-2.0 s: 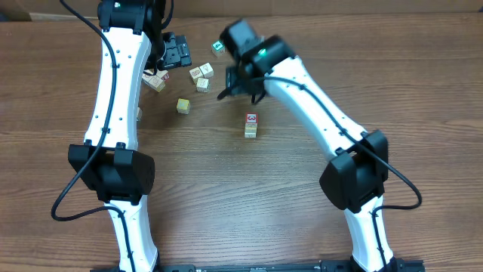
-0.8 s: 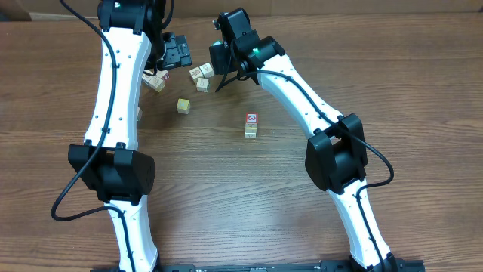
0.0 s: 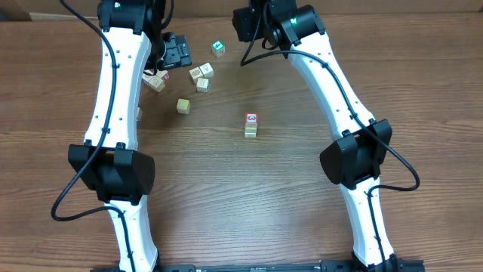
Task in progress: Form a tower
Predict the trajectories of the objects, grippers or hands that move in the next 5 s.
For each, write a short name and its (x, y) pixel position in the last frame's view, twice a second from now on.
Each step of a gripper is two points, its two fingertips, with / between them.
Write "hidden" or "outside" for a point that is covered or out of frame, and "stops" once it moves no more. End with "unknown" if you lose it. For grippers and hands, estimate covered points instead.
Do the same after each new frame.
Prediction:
wooden block with green face: (218, 48) (218, 48) hidden hidden hidden (220, 50) hidden hidden (298, 116) stops
robot's right gripper: (236, 23)/(256, 17) (219, 39)/(236, 31) (201, 42)/(218, 32) (207, 50)/(222, 41) (216, 49)/(226, 45) (222, 52)/(226, 51) (260, 42)/(265, 41) (296, 93)/(302, 93) (296, 117)/(303, 117) (290, 119)/(309, 120) (290, 113)/(303, 114)

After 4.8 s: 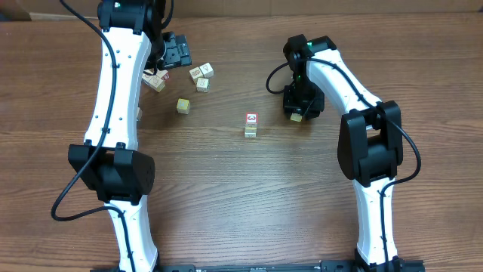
robot's right gripper: (291, 117)/(305, 118) (291, 114)/(303, 114) (293, 114)/(301, 115) (289, 117)/(297, 118) (285, 106)/(304, 108) (280, 86)/(318, 89) (277, 81)/(315, 84) (284, 81)/(321, 84) (288, 83)/(324, 88) (287, 88)/(323, 92) (286, 102)/(317, 105)

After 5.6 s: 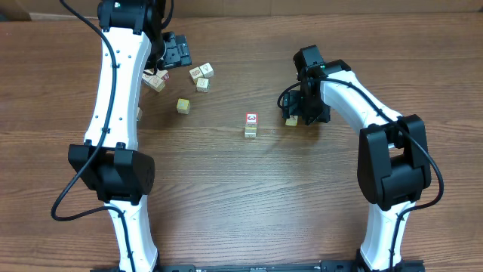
robot's right gripper: (287, 115)/(312, 117) (291, 115)/(311, 117) (290, 115)/(306, 116) (289, 115)/(302, 116) (291, 117)/(302, 118) (291, 117)/(302, 118) (291, 117)/(302, 118) (290, 118)/(300, 118) (290, 118)/(301, 118) (291, 119)/(300, 119) (295, 110)/(304, 111)

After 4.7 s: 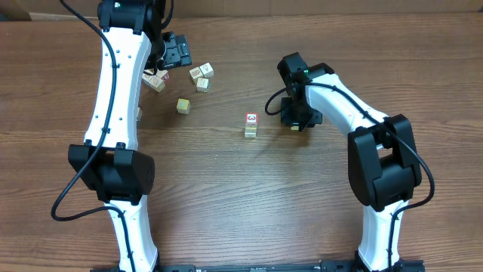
wooden block with green face: (296, 123) (297, 114) (297, 106) hidden hidden hidden hidden hidden hidden hidden hidden
robot's right gripper: (294, 123)/(302, 123) (295, 104)/(303, 104) (294, 104)/(302, 105) (293, 104)/(300, 104) (274, 99)/(282, 100) (253, 108)/(261, 108) (250, 112)/(257, 111) (248, 116)/(256, 116) stops

